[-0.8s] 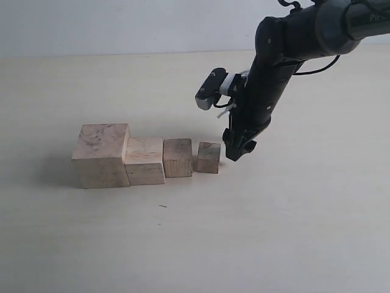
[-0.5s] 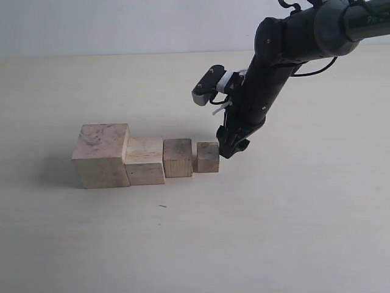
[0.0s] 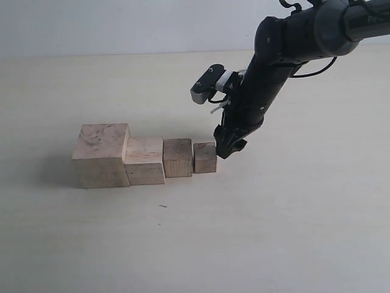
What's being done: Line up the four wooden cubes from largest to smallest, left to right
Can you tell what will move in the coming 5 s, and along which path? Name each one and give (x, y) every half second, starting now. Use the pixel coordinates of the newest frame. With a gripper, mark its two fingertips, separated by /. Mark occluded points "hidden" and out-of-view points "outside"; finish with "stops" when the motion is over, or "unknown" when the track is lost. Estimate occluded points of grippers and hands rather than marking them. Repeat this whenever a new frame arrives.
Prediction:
robot's right gripper: (220, 155)/(235, 133) (218, 157)/(232, 135) (236, 151)/(250, 127) (245, 135)/(258, 127) (232, 70)/(232, 70) outside outside outside outside outside outside

